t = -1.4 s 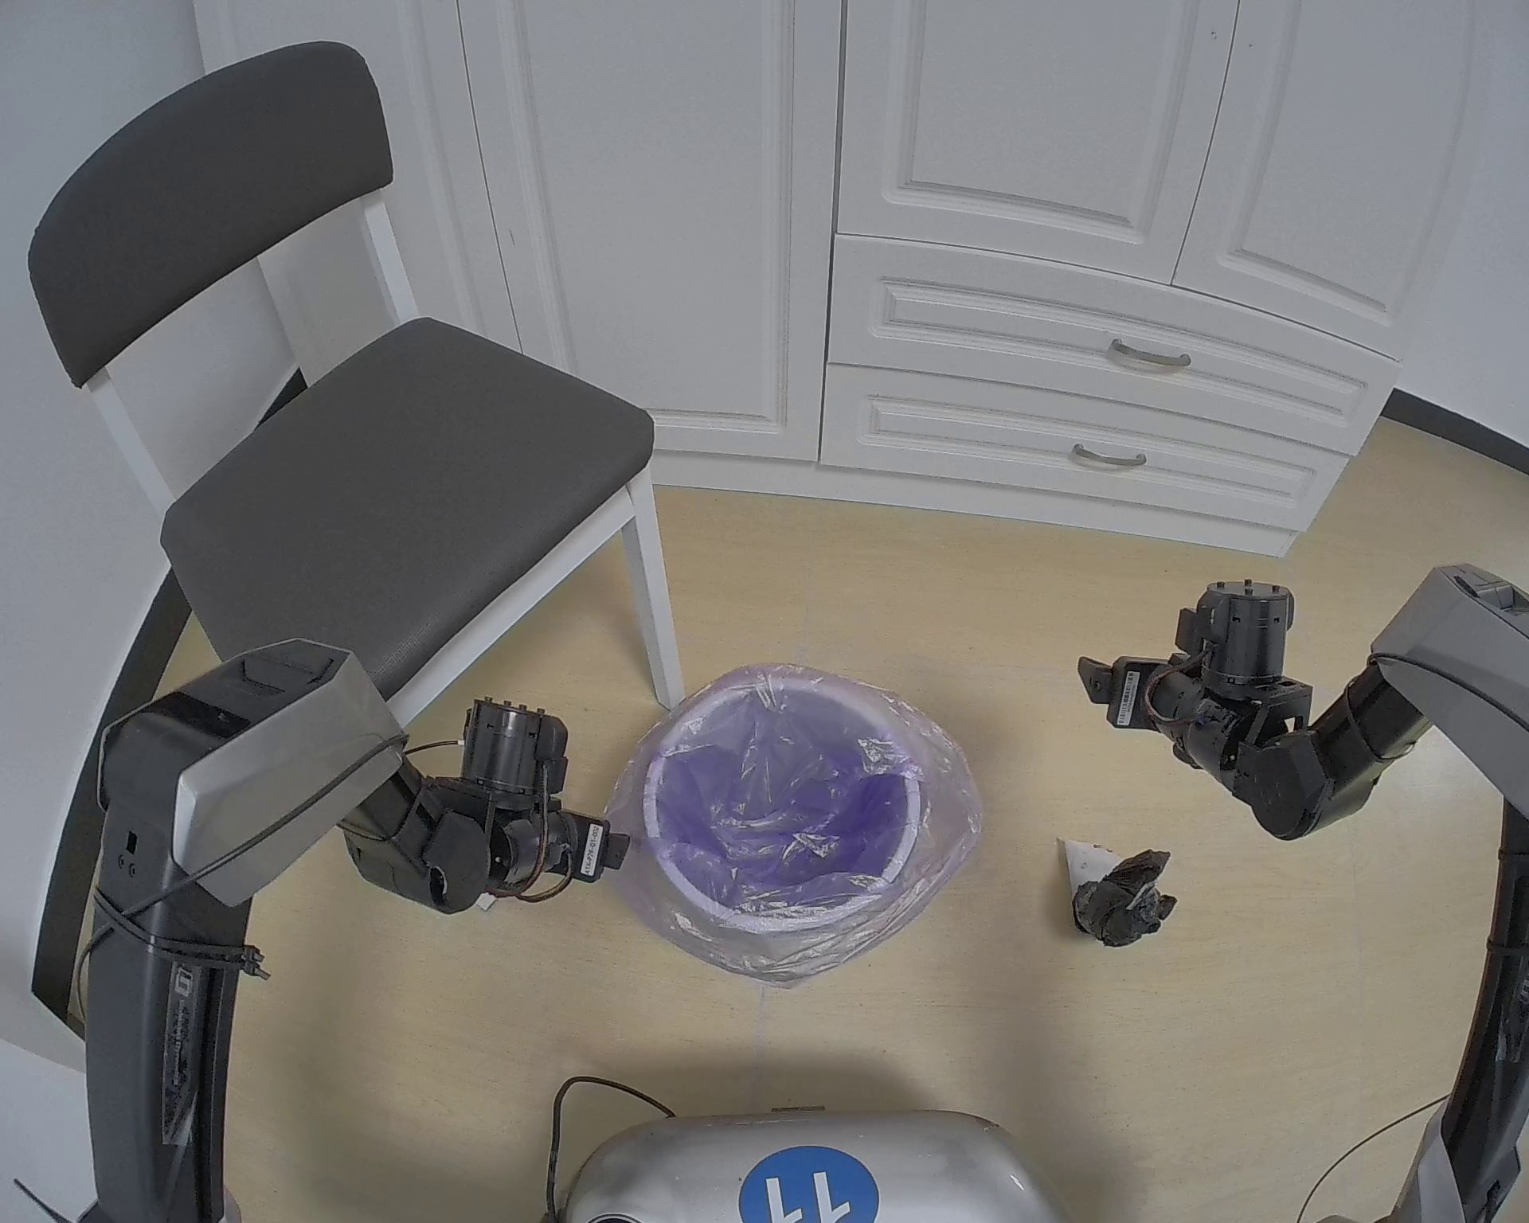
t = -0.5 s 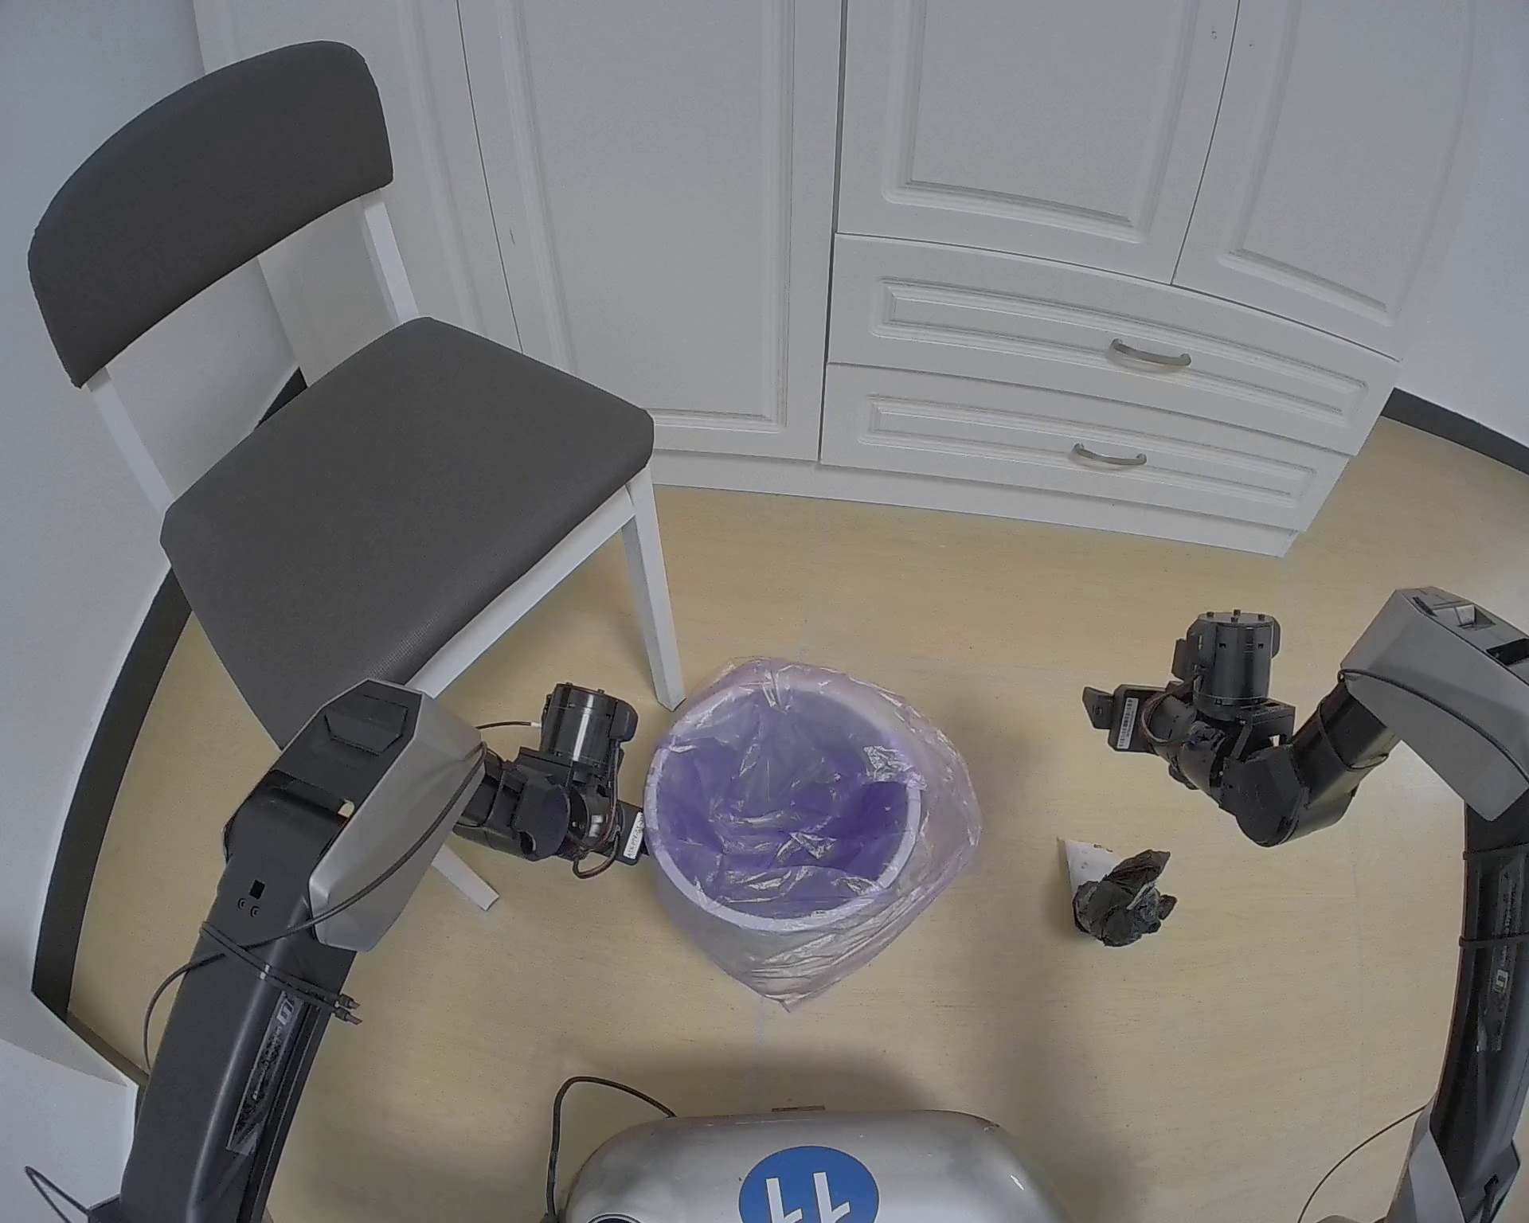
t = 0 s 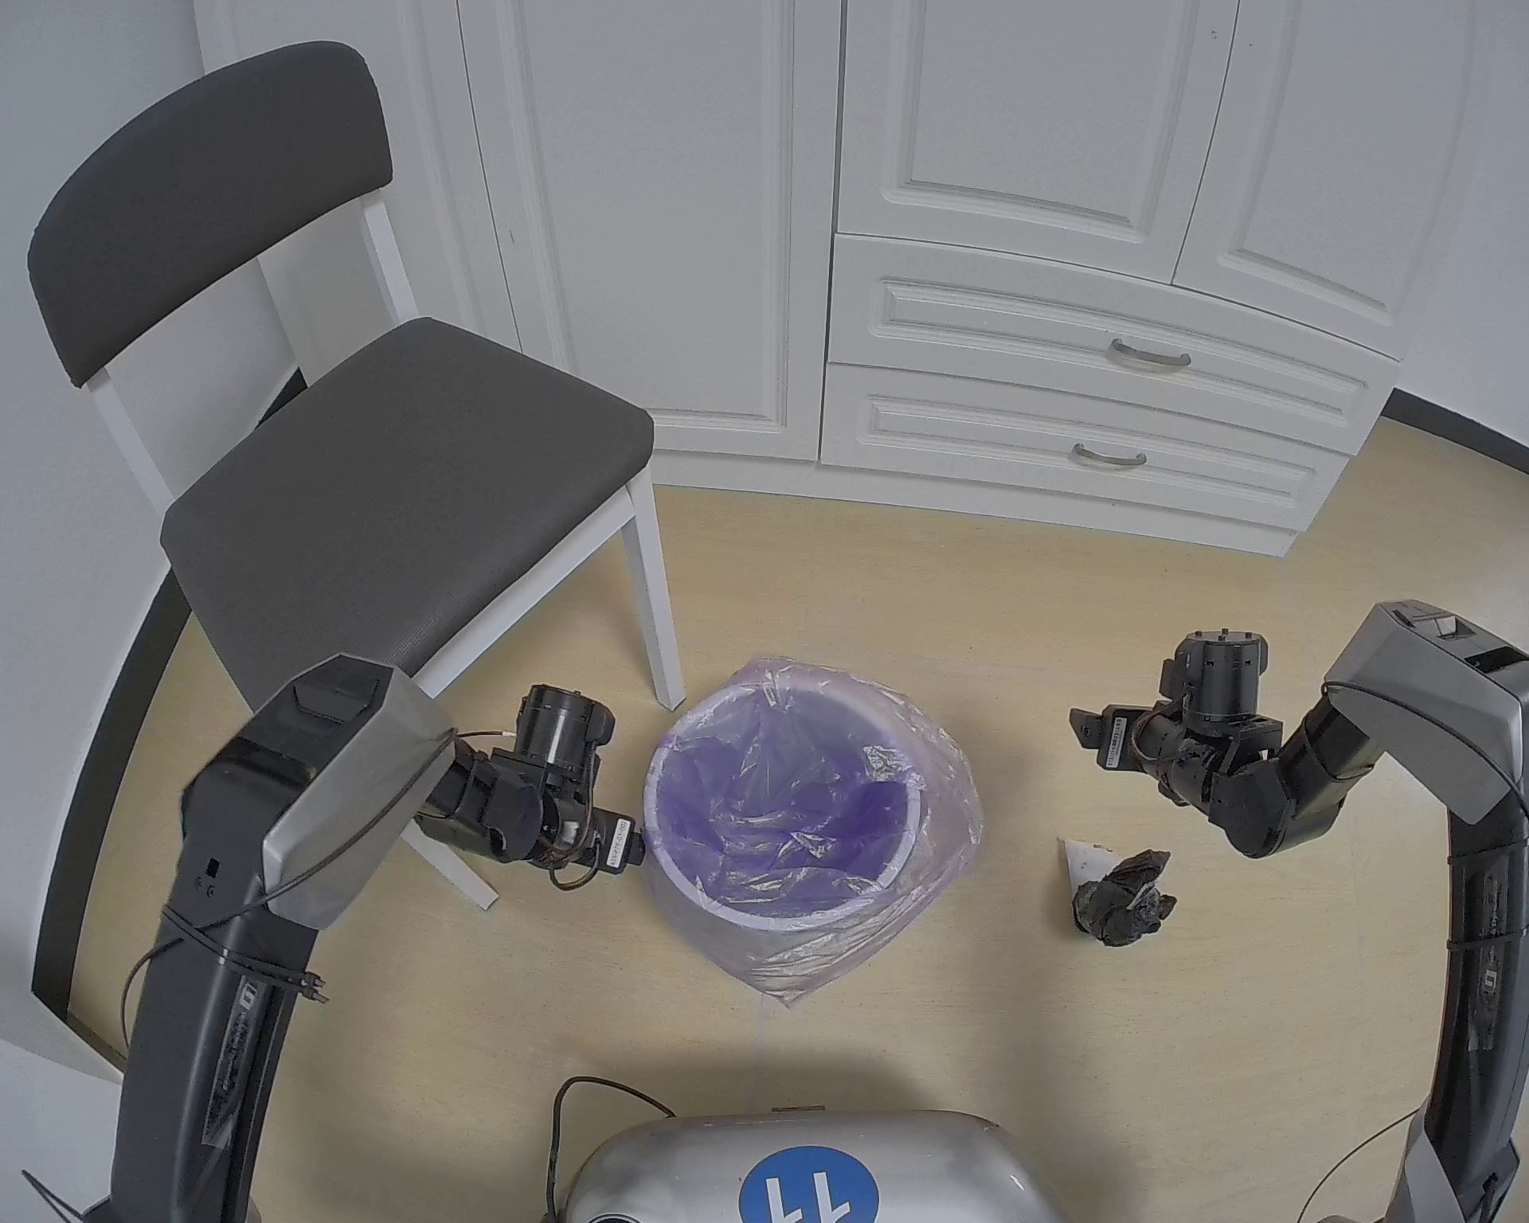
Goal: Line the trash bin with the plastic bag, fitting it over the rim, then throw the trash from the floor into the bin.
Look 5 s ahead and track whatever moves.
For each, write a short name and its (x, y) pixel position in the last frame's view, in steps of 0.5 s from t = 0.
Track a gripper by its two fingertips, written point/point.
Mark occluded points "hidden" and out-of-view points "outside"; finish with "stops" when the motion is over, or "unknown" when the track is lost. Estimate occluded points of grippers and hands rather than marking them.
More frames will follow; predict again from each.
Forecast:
robot's left gripper: (546, 819)/(638, 845) (487, 862)/(585, 889) (412, 850)/(517, 872) (405, 840)/(513, 862) (412, 829)/(522, 852) (402, 831)/(514, 852) (399, 848)/(512, 864) (357, 852)/(476, 873) (338, 807)/(465, 840) (322, 784)/(451, 819) (321, 784)/(450, 819)
robot's right gripper: (1078, 716)/(1165, 721) (1033, 742)/(1116, 753) (946, 744)/(1023, 763) (925, 775)/(1005, 790) (908, 839)/(989, 835) (913, 790)/(994, 802) (973, 765)/(1064, 755) (1084, 697)/(1178, 643) (1164, 744)/(1247, 695) (1125, 814)/(1203, 797) (1106, 834)/(1183, 835)

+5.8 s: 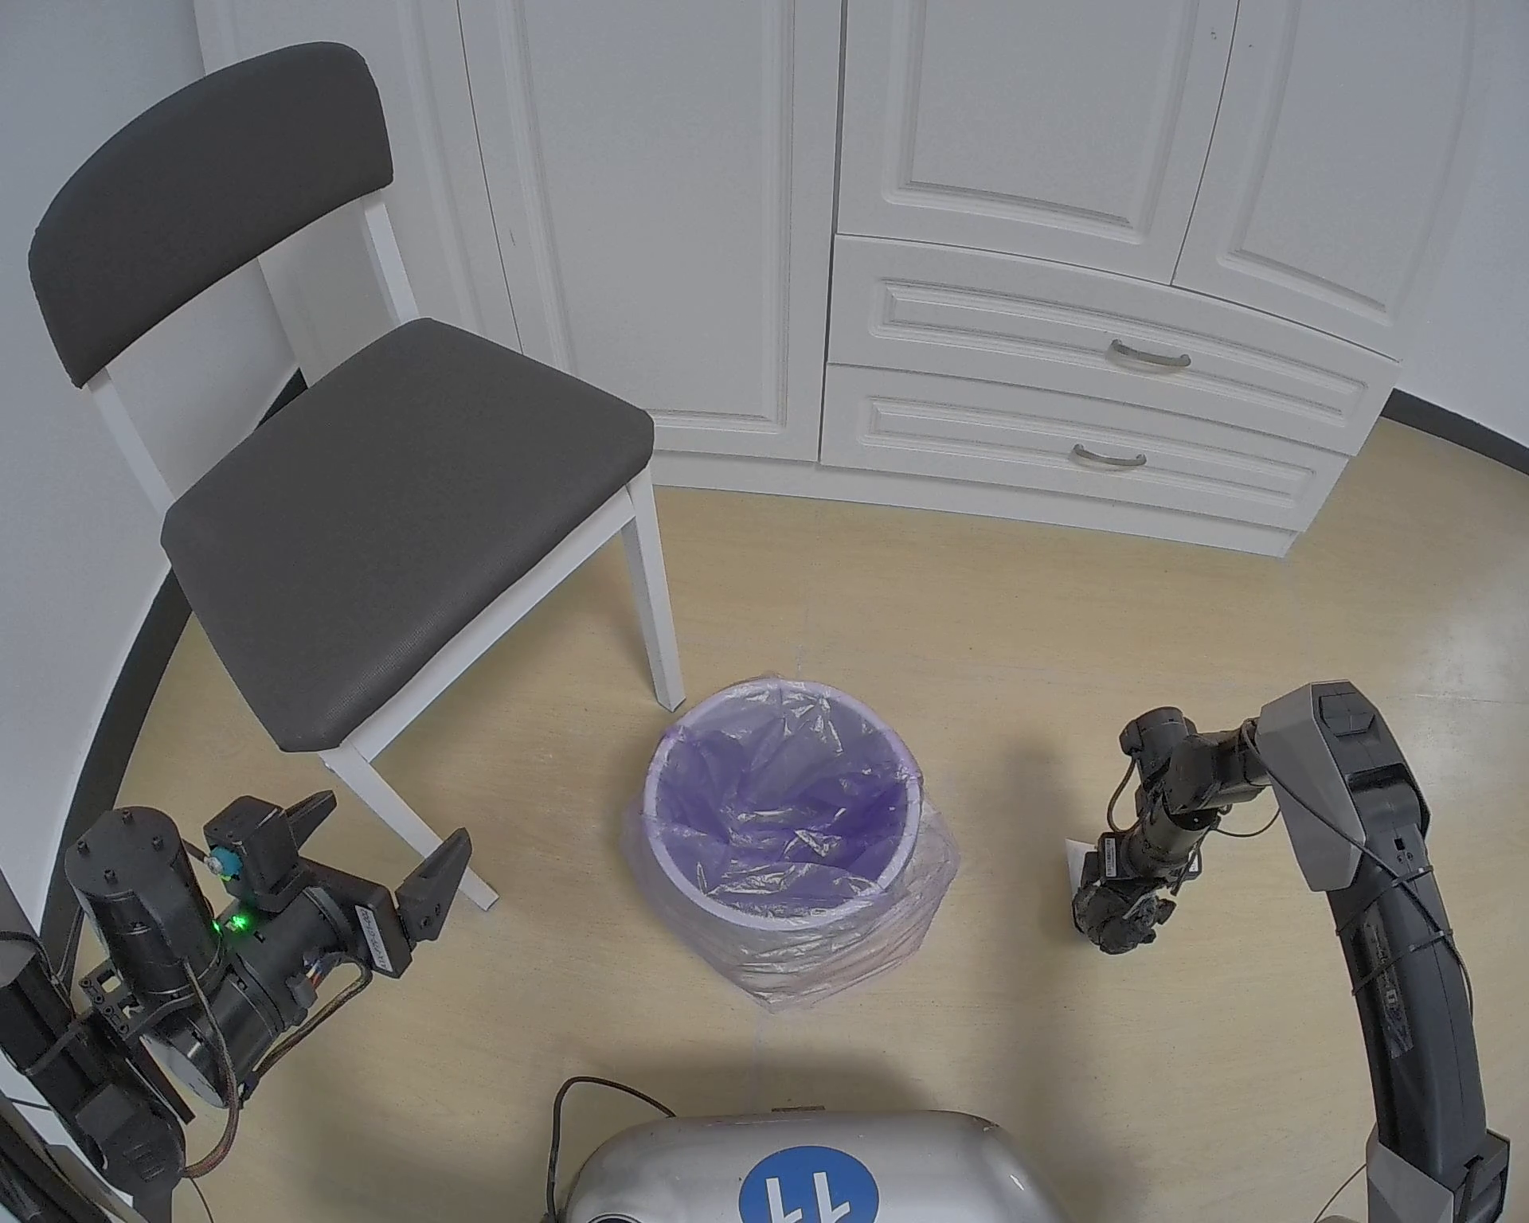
crumpled black and white wrapper: (1116, 898) (1120, 903) (1125, 850) (1161, 805) (1161, 733) (1044, 643) (853, 709) (769, 822) stops
robot's left gripper: (332, 801)/(460, 836) (330, 798)/(459, 833) (327, 793)/(456, 828) (314, 778)/(444, 812) (304, 770)/(434, 801) (298, 766)/(430, 797) (288, 754)/(421, 788) stops
robot's right gripper: (1090, 886)/(1168, 882) (1130, 878)/(1135, 878) (1156, 808)/(1161, 807) (1200, 734)/(1205, 732) (1187, 579)/(1193, 576) (1055, 475)/(1061, 474) (880, 506)/(887, 505) (817, 551)/(823, 551) (815, 671)/(821, 670) (738, 707)/(852, 707) (718, 778)/(827, 799)

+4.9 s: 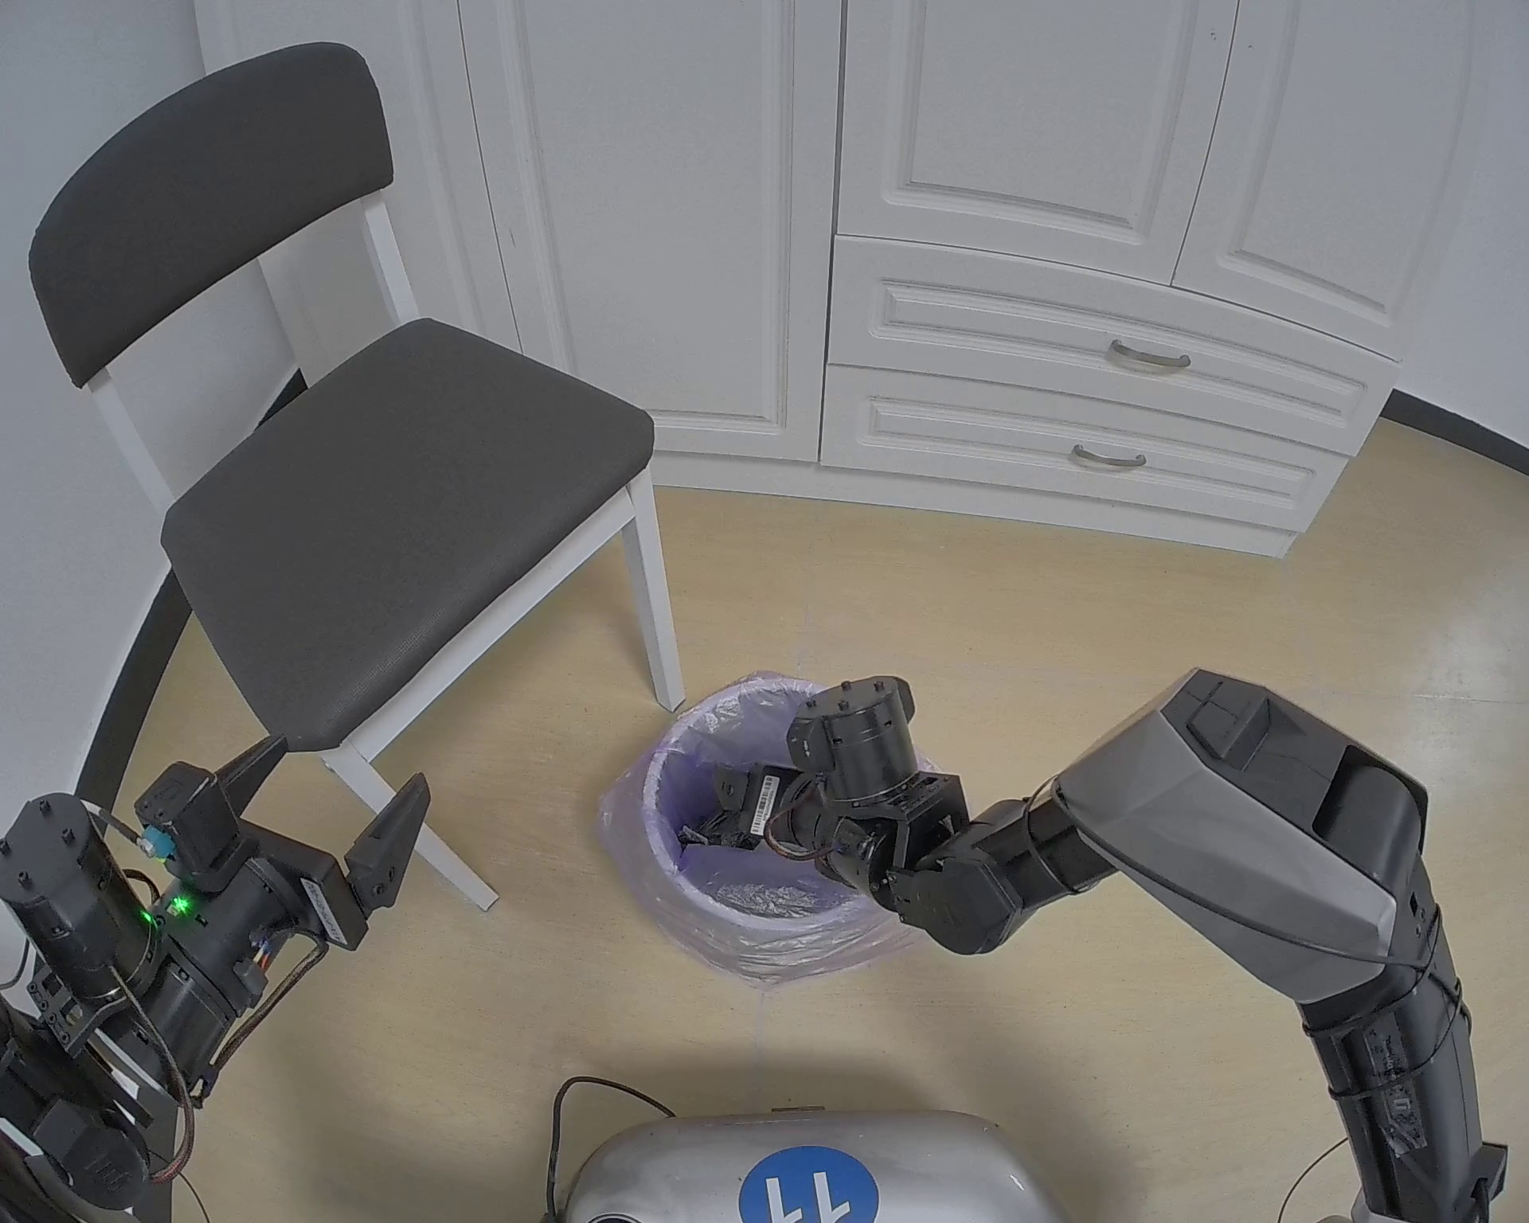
robot's left gripper: (283, 745)/(417, 782) (285, 746)/(420, 784) (289, 748)/(424, 786) (289, 748)/(424, 786) (280, 740)/(415, 778) (236, 750)/(371, 794) (80, 725)/(195, 749) outside outside outside outside
robot's right gripper: (724, 771)/(832, 790) (699, 782)/(800, 811) (695, 863)/(799, 880) (682, 818)/(789, 838) (739, 781)/(862, 770) (1004, 761)/(1125, 714) (1267, 568)/(1377, 566) (1500, 357)/outside outside outside outside

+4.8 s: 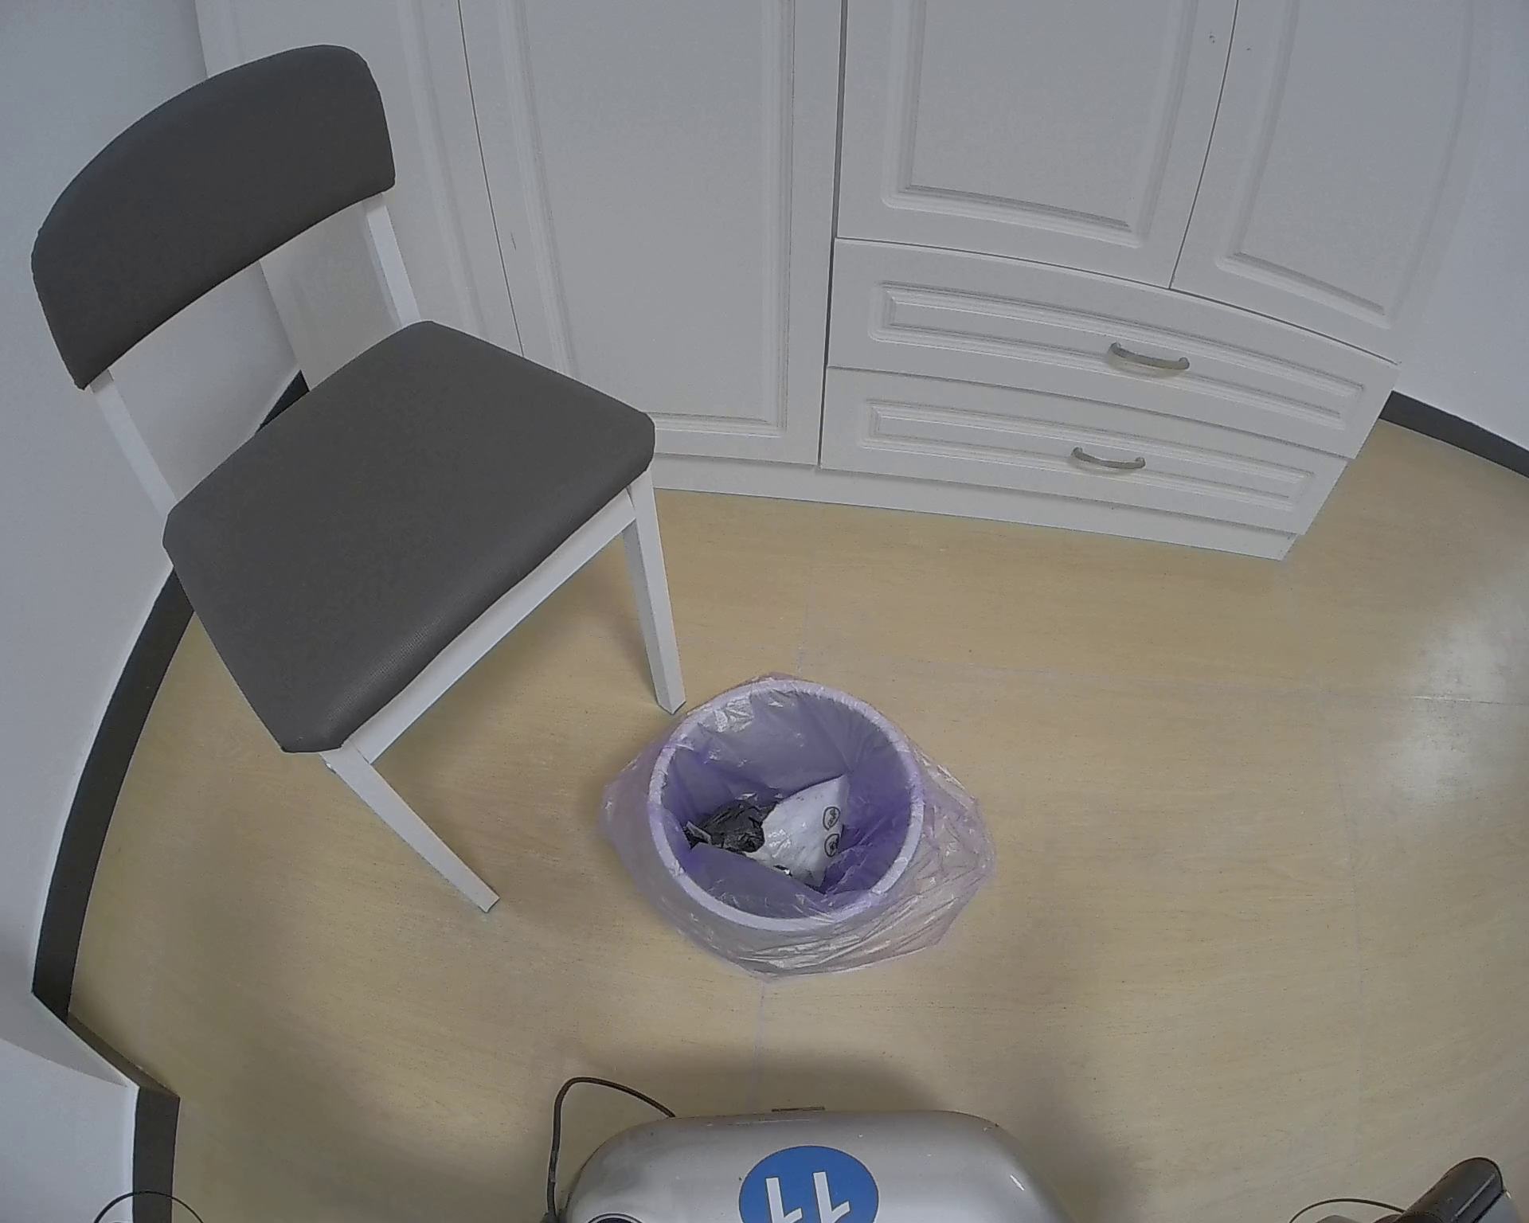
robot's left gripper: outside outside outside outside/(54, 986) (30, 1010)/(125, 1039) (58, 1022)/(161, 1067) (60, 1023)/(163, 1069) (60, 1023)/(163, 1069) (59, 1023)/(164, 1070) (65, 1022)/(175, 1079) (66, 1024)/(175, 1079)
robot's right gripper: outside outside outside outside outside outside (1483, 979)/outside (1451, 1012)/outside (1420, 1045)/(1505, 983) stops

